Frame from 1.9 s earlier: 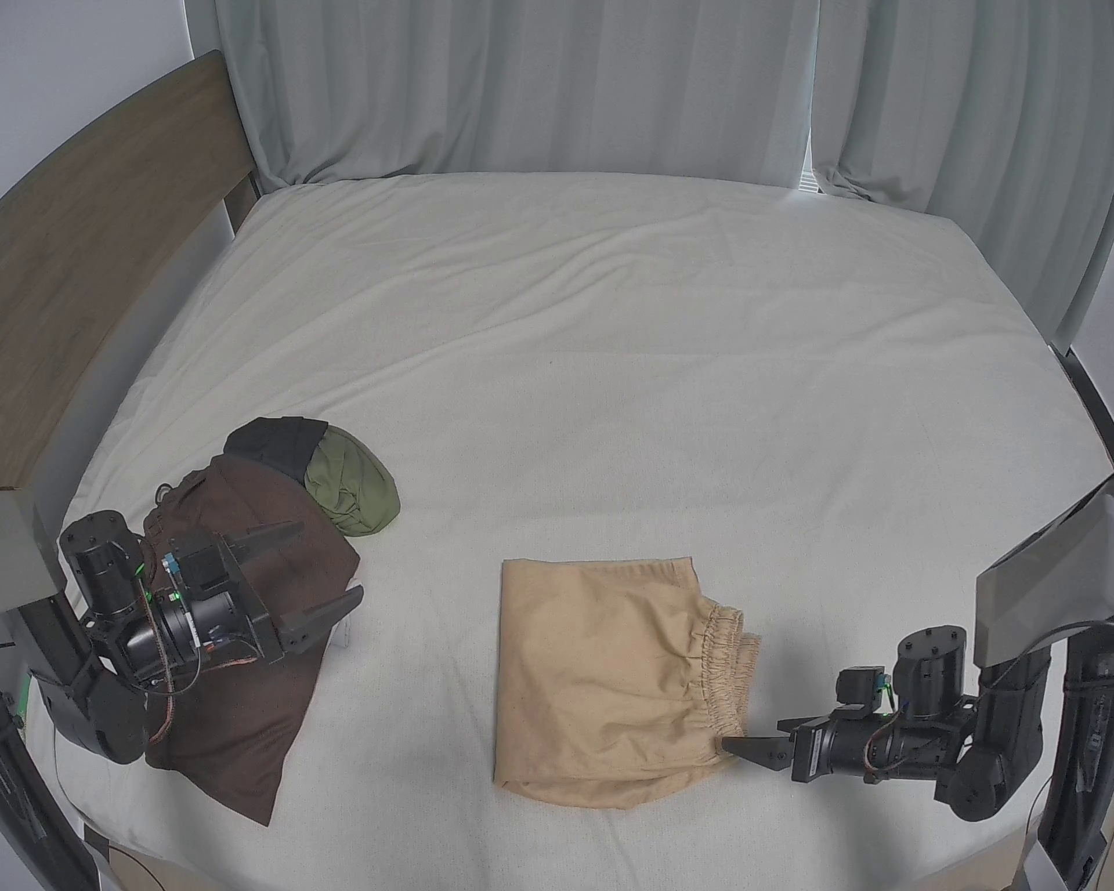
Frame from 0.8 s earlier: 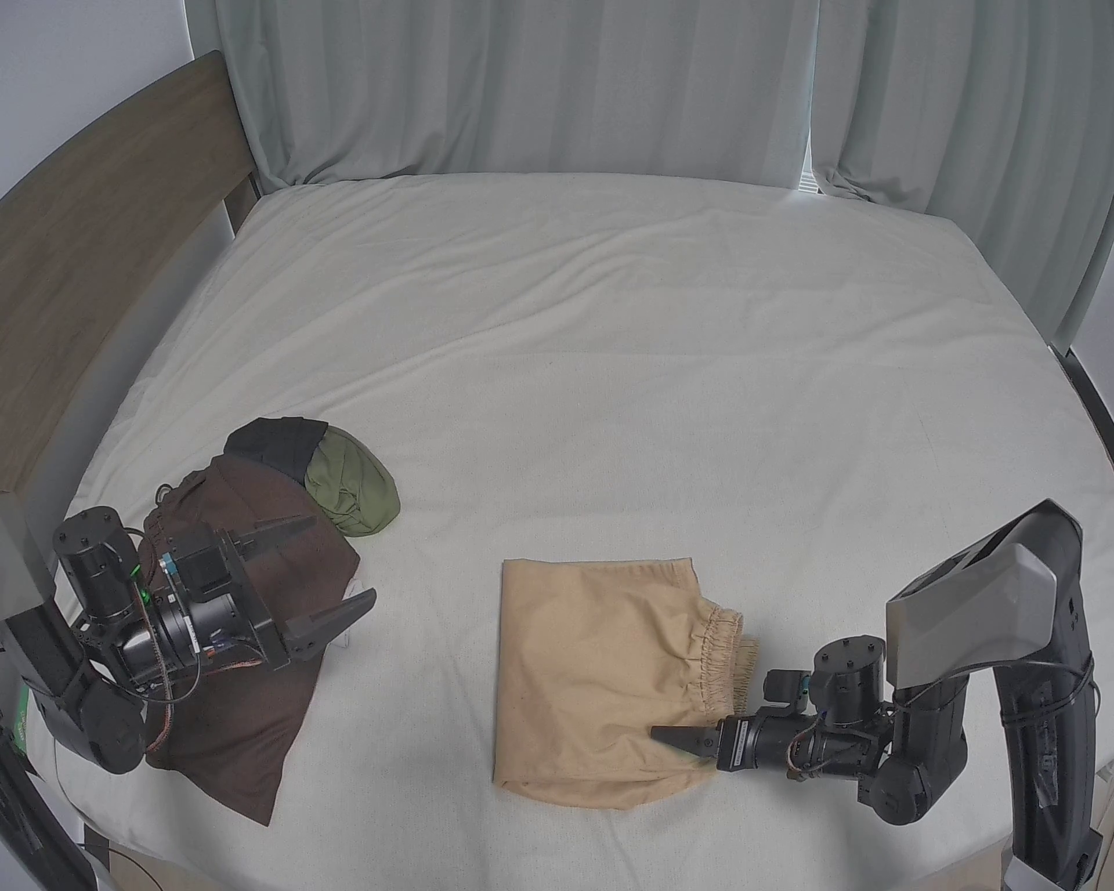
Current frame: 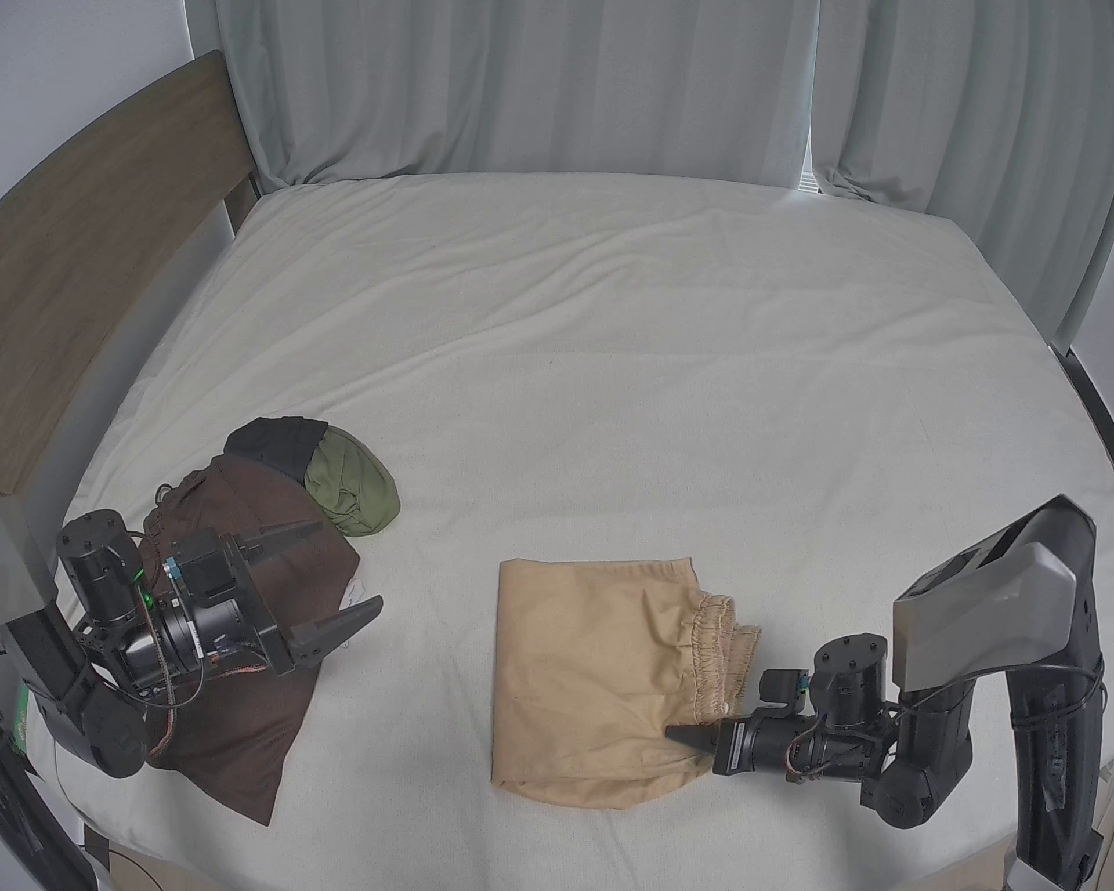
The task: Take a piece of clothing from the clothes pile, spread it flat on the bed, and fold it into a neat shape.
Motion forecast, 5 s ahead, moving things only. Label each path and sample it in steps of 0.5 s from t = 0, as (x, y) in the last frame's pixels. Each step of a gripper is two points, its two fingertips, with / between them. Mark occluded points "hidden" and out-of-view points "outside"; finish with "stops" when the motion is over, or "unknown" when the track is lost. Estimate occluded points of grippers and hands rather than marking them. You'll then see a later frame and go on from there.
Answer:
tan folded shorts: (613, 679) (610, 671) (604, 670) (608, 661) (613, 626) (603, 544) (604, 488) (605, 439) (604, 415) (603, 392) (603, 396)
robot's left gripper: (321, 524)/(377, 600) (316, 519)/(372, 596) (313, 520)/(370, 600) (320, 530)/(376, 612) (321, 531)/(377, 614) (321, 533)/(377, 615) (321, 532)/(377, 614) (320, 531)/(376, 614) (322, 538)/(378, 620) (326, 550)/(381, 630) (326, 554)/(381, 633)
robot's right gripper: (670, 727)/(682, 726) (658, 691)/(669, 689) (641, 686)/(653, 683) (646, 658)/(656, 654) (650, 611)/(658, 606) (655, 477)/(659, 477) (660, 399)/(664, 403) (645, 380)/(649, 385) (638, 348)/(642, 355) (643, 340)/(646, 347) (640, 310)/(644, 316)

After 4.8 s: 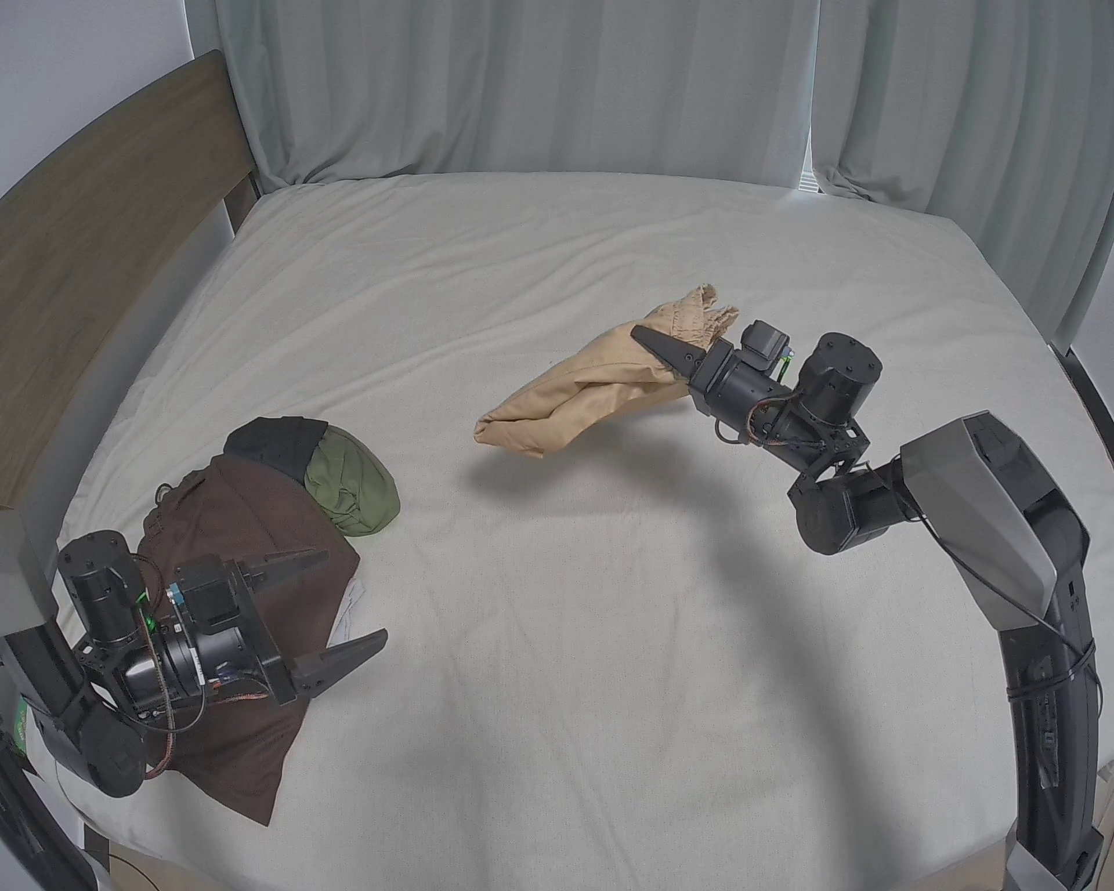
tan folded shorts: (602, 378) (603, 424) (606, 458) (612, 473) (617, 488) stops
robot's left gripper: (326, 553)/(381, 633) (325, 556)/(380, 635) (326, 558)/(381, 637) (333, 563)/(387, 643) (333, 562)/(388, 643) (331, 556)/(386, 638) (331, 555)/(386, 638) (340, 561)/(394, 645) (365, 565)/(419, 658) (457, 588)/(507, 737) (415, 569)/(478, 754)
robot's right gripper: (638, 329)/(642, 336) (638, 363)/(643, 369) (656, 464)/(661, 469) (662, 499)/(666, 504) (652, 533)/(678, 553) (603, 596)/(637, 603) (637, 460)/(661, 478) (676, 497)/(700, 514) (696, 474)/(723, 489) (808, 459)/(856, 436) (1014, 488)/(1048, 429)

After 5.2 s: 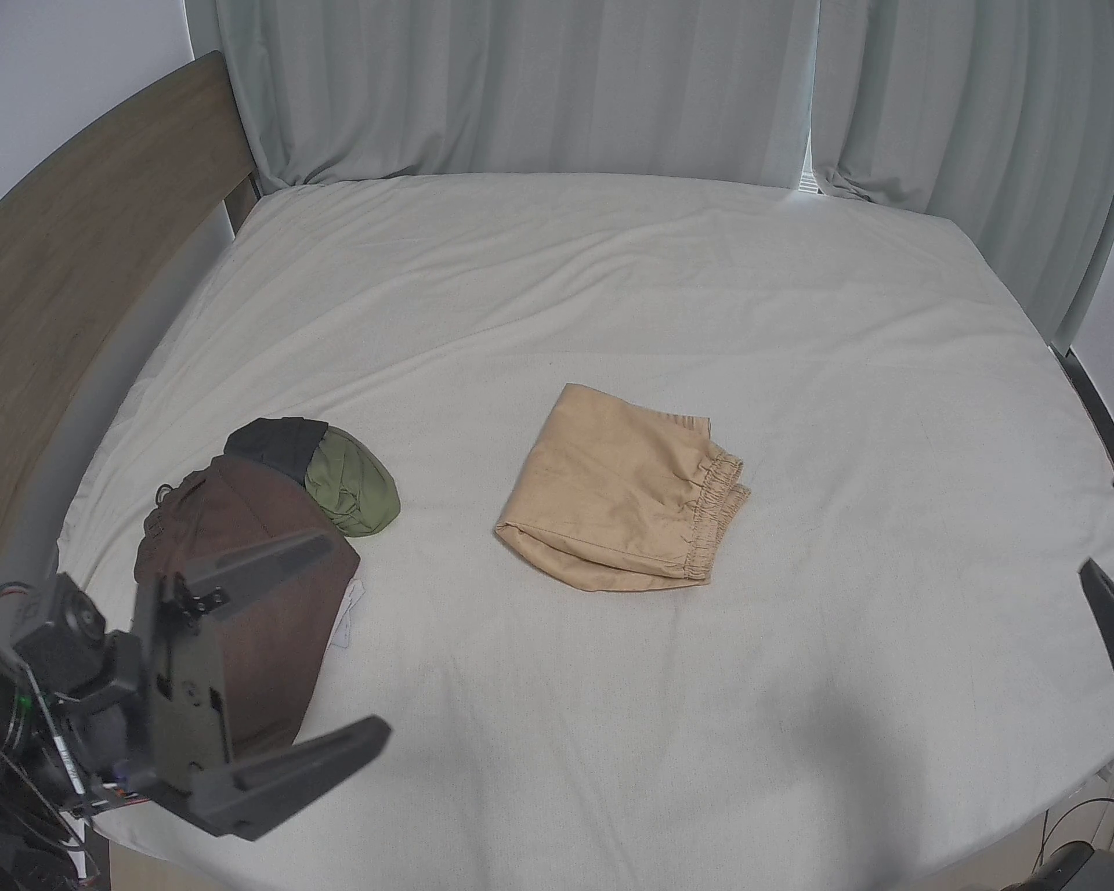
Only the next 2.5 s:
robot's left gripper: (326, 539)/(382, 726) (113, 592)/(137, 765) (44, 684)/(79, 820) (63, 736)/(131, 833) (38, 741)/(114, 778) (46, 744)/(125, 788)
robot's right gripper: (1091, 550)/outside (1081, 726)/outside (1049, 749)/(1111, 689) (1048, 746)/(1107, 704) stops

